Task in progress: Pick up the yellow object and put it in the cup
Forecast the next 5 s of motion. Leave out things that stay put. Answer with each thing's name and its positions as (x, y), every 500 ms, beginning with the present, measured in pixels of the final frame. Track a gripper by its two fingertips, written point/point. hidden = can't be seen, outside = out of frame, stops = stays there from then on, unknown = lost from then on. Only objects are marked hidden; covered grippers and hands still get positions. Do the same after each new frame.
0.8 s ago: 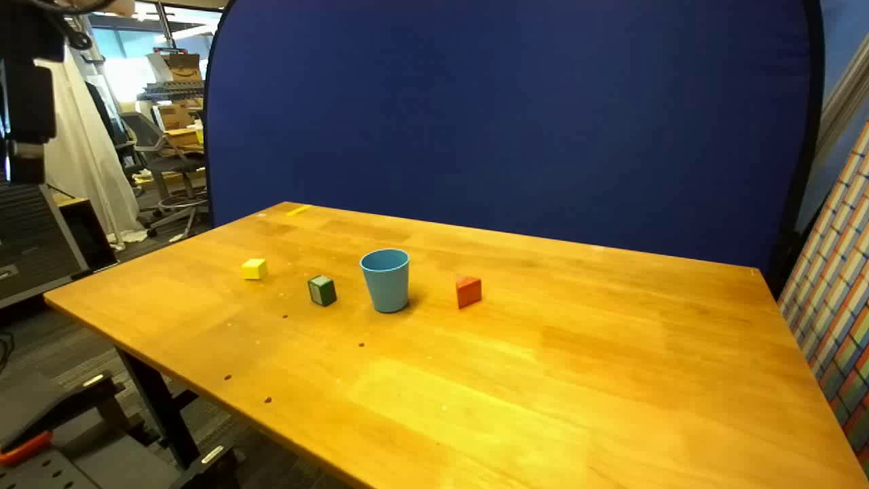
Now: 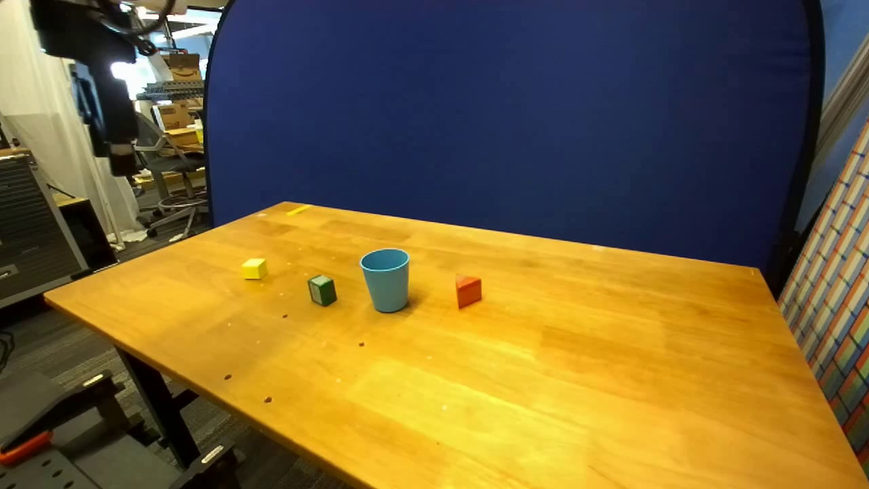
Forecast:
yellow block: (254, 269) (254, 269) (254, 269) (254, 269) (245, 271) (224, 277) (203, 283) (202, 283) (202, 283) (211, 282) (269, 257)
gripper: (125, 174)/(106, 158) (211, 211)/(199, 194) (261, 251)/(252, 234) (292, 273)/(287, 255) (266, 274)/(275, 256) (243, 281)/(264, 260) (217, 289)/(249, 268) (197, 296)/(237, 275) (185, 297)/(221, 279) (194, 293)/(211, 284) (258, 270)/(274, 263)

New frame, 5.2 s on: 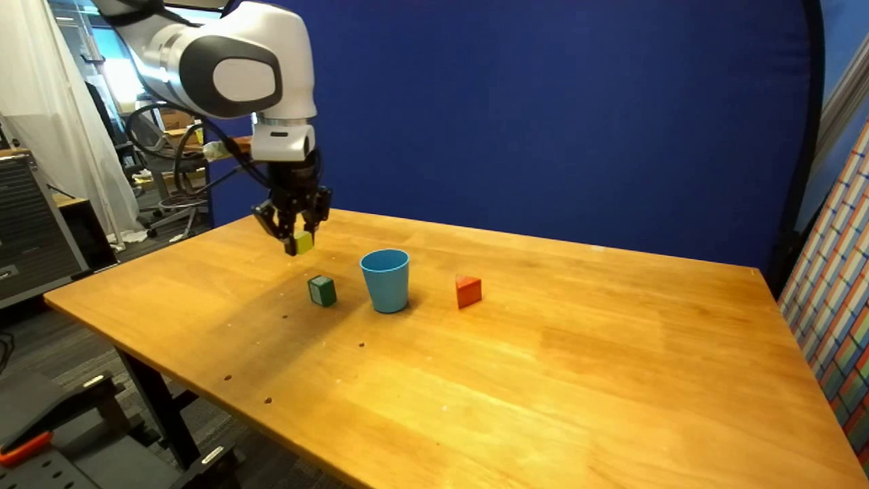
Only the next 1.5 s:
yellow block: (301, 242) (354, 223) (364, 225) hidden
gripper: (292, 254)/(308, 247) (345, 238)/(362, 230) (356, 239)/(373, 231) (365, 234)/(392, 222)

